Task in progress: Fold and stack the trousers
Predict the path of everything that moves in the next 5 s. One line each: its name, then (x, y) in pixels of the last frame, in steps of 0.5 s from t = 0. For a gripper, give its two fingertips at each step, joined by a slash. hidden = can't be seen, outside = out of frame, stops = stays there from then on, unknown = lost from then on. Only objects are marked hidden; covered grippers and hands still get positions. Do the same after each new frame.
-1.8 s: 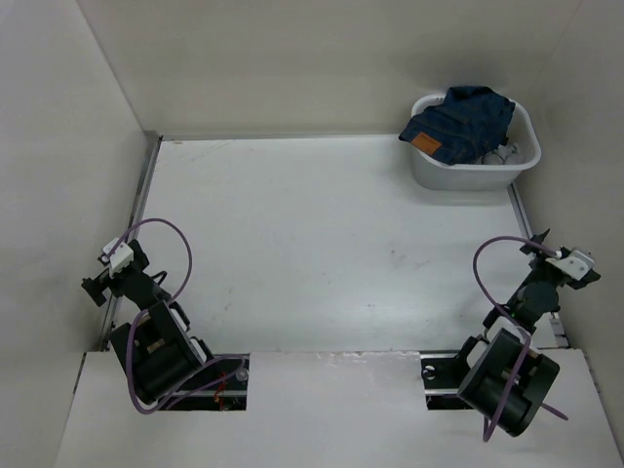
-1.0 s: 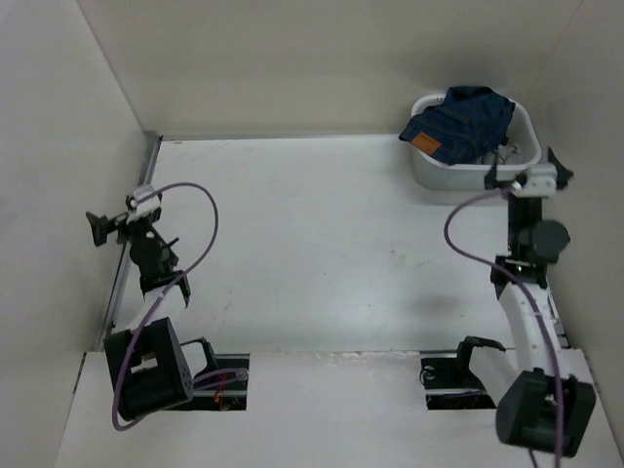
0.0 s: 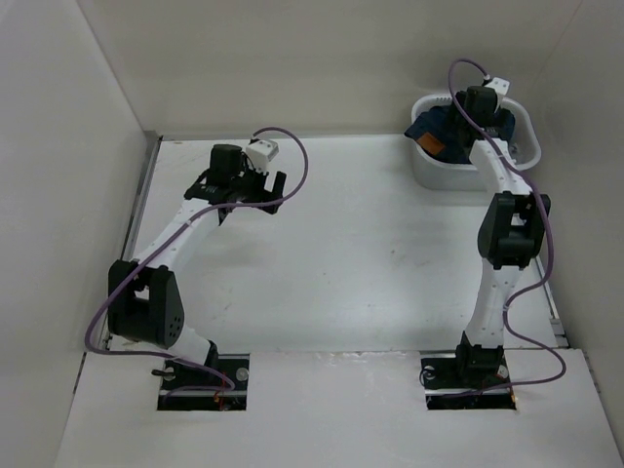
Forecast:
blue denim trousers: (461, 132) (460, 128) (474, 90) (383, 102) (322, 206) (296, 249) (297, 249) (295, 252) (314, 262) (331, 267) (332, 267)
robot's left gripper: (253, 186)/(283, 201) (252, 179)/(281, 195) (240, 174)/(272, 189) (195, 179)/(233, 185) (159, 179)/(199, 180) (155, 190)/(196, 192) (142, 225)/(182, 219) (143, 227)/(183, 220) (225, 201)/(258, 218) (270, 274)/(283, 306) (264, 281)/(277, 308)
robot's right gripper: (454, 122)/(483, 133) (465, 129)/(465, 129) (493, 28)/(493, 28) outside (319, 131)/(328, 129) (291, 221)/(319, 205) (242, 274)/(263, 251) (253, 256)/(253, 255) (391, 183)/(393, 183) (423, 264)/(438, 280) (424, 263)/(429, 269)

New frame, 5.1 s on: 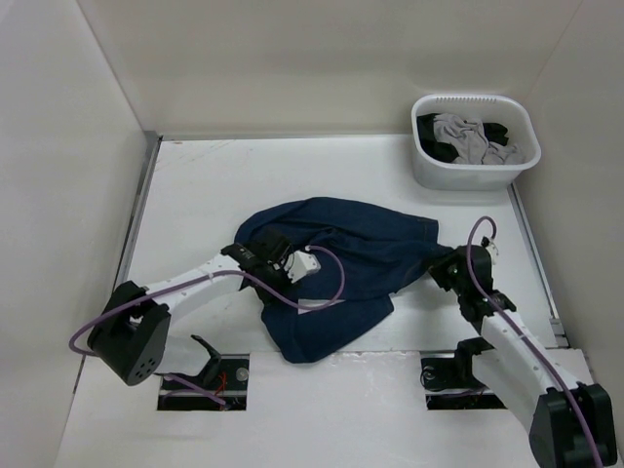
blue denim trousers: (332, 267) (318, 220) (326, 229) (333, 236) (334, 237) (334, 237) (330, 231) (341, 227) (338, 245) (339, 246) (343, 225)
robot's left gripper: (275, 294)/(278, 300) (221, 173)/(222, 175) (237, 241)/(243, 267) (168, 224)/(191, 238) (201, 175)/(225, 182) (208, 196)/(220, 199) (183, 183)/(184, 183) (126, 234)/(128, 234) (118, 286)/(120, 286) (115, 279)/(117, 279) (106, 207)/(109, 207)
robot's right gripper: (424, 260)/(425, 261) (419, 193)/(419, 193) (434, 196)/(434, 196) (459, 243)/(460, 244) (456, 253)/(456, 253) (456, 254)/(457, 254) (461, 227)/(461, 227) (475, 231)/(475, 231) (461, 261)/(464, 292) (462, 276)/(462, 276) (494, 193)/(494, 193)

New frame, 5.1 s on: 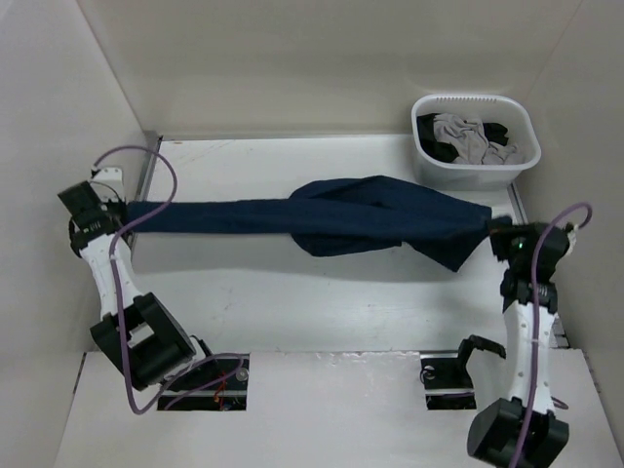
blue denim trousers: (344, 218) (347, 259) (347, 259) (347, 259) (347, 259) (341, 256) (326, 250) (313, 249) (309, 248) (322, 257) (330, 262)
robot's left gripper: (116, 225)/(118, 224) (130, 285)/(151, 288) (130, 249)/(154, 259) (165, 198)/(189, 213) (278, 203)/(298, 223) (302, 222)/(303, 223) (242, 138)/(243, 140) (240, 248)/(241, 250) (222, 192)/(223, 193) (239, 200)/(241, 202) (215, 196)/(233, 207)
robot's right gripper: (490, 221)/(490, 221) (497, 266)/(500, 300) (476, 238)/(497, 266) (458, 246)/(475, 272) (462, 228)/(485, 248) (468, 231)/(468, 231) (472, 208)/(472, 208) (428, 214)/(453, 231) (431, 237)/(448, 256) (487, 249)/(494, 280) (443, 212)/(471, 233)

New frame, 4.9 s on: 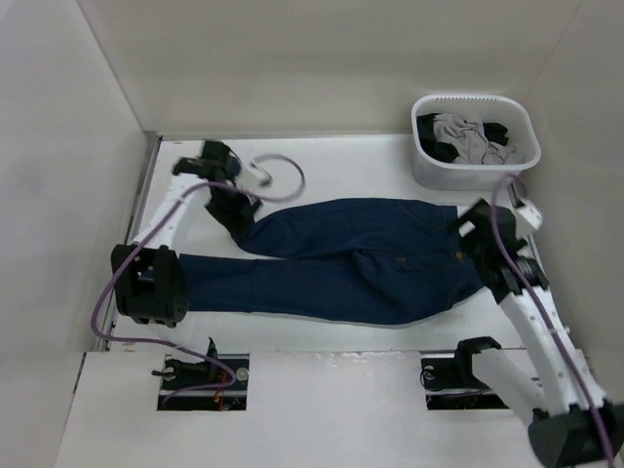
robot's left gripper: (230, 221)/(244, 235) (219, 170)/(238, 172) (223, 159)/(242, 161) (240, 168)/(241, 168) (170, 152)/(172, 152) (165, 254)/(168, 255) (126, 225)/(150, 228) (153, 247)/(172, 251) (158, 242)/(162, 243) (120, 170)/(124, 171) (154, 246)/(157, 248)
robot's right gripper: (456, 222)/(482, 247) (414, 199)/(444, 212) (412, 200)/(441, 213) (405, 206)/(434, 216) (406, 218)/(435, 228) (446, 227)/(474, 242) (439, 234)/(468, 245) (437, 230)/(467, 238) (437, 227)/(448, 229) (465, 249)/(465, 249) (475, 240)/(500, 262)

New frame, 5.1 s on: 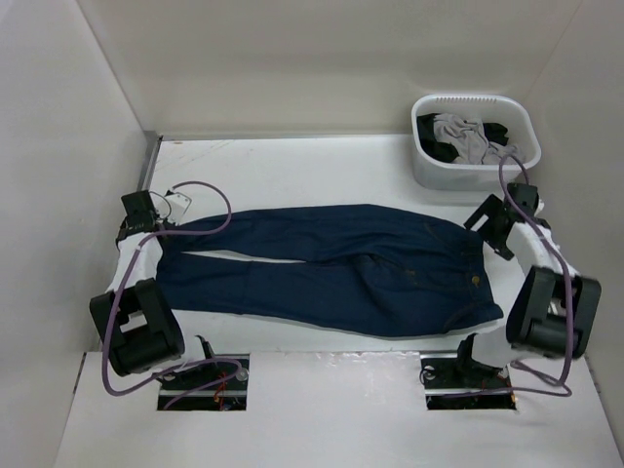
blue denim trousers: (333, 272) (333, 272) (327, 263) (317, 250) (320, 260) (323, 262) (323, 262) (326, 265) (330, 269) (338, 272) (337, 270)
robot's left gripper: (152, 243)/(155, 245) (142, 239)/(145, 241) (120, 192)/(124, 194) (135, 218)/(139, 220) (146, 286)/(157, 292) (150, 290)/(167, 306) (155, 290)/(158, 294) (127, 253)/(128, 255) (129, 276)/(131, 277) (130, 306)/(140, 322) (136, 261)/(146, 284)
robot's right gripper: (470, 229)/(495, 249) (461, 231)/(477, 243) (496, 190)/(496, 190) (490, 220)/(491, 220) (496, 239)/(508, 259) (492, 238)/(503, 269) (472, 237)/(474, 268) (490, 202)/(490, 203) (489, 254)/(489, 254) (496, 249)/(500, 281) (471, 246)/(474, 277)

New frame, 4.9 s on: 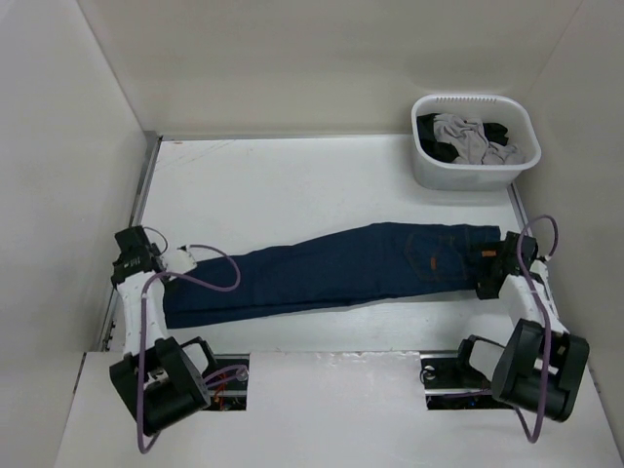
blue denim trousers: (338, 271) (332, 261) (330, 244) (342, 238) (344, 241) stops
robot's left gripper: (125, 274)/(137, 297) (176, 258)/(181, 281) (188, 209)/(193, 228) (155, 194)/(164, 216) (167, 234)/(176, 256) (156, 232)/(167, 253) (151, 234)/(162, 253) (155, 237)/(157, 241) (151, 233)/(158, 245) (148, 228)/(156, 242) (158, 232)/(165, 247)
robot's right gripper: (472, 251)/(476, 283) (470, 249)/(471, 261) (478, 251)/(478, 251) (479, 258)/(479, 258) (477, 242)/(484, 272) (435, 249)/(466, 266) (445, 241)/(477, 256) (379, 268)/(392, 257) (374, 271)/(383, 260) (381, 259)/(383, 256) (385, 250)/(385, 250)

